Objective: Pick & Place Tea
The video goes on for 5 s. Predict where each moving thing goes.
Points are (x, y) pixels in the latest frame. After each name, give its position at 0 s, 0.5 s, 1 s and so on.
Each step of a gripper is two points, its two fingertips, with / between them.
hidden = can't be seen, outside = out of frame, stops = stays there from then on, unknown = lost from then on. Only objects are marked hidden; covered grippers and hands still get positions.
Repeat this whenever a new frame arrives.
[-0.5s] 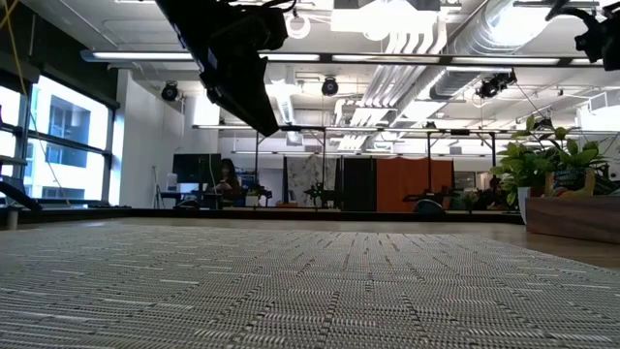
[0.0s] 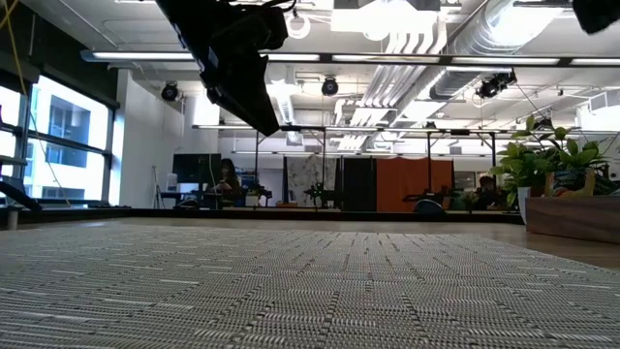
robot's left gripper: (271, 134)/(276, 131) (271, 134)/(278, 130) (276, 131)/(285, 125) (277, 130)/(285, 124) (220, 38)/(223, 26) (191, 3)/outside (190, 57)/(183, 45) (186, 85)/(177, 75) (165, 71)/(151, 57) (159, 91)/(147, 79) (161, 99)/(150, 88)
robot's right gripper: outside outside outside outside outside/(509, 0) outside (501, 43)/(501, 43) (490, 71)/(489, 71) (483, 81)/(483, 81) stops

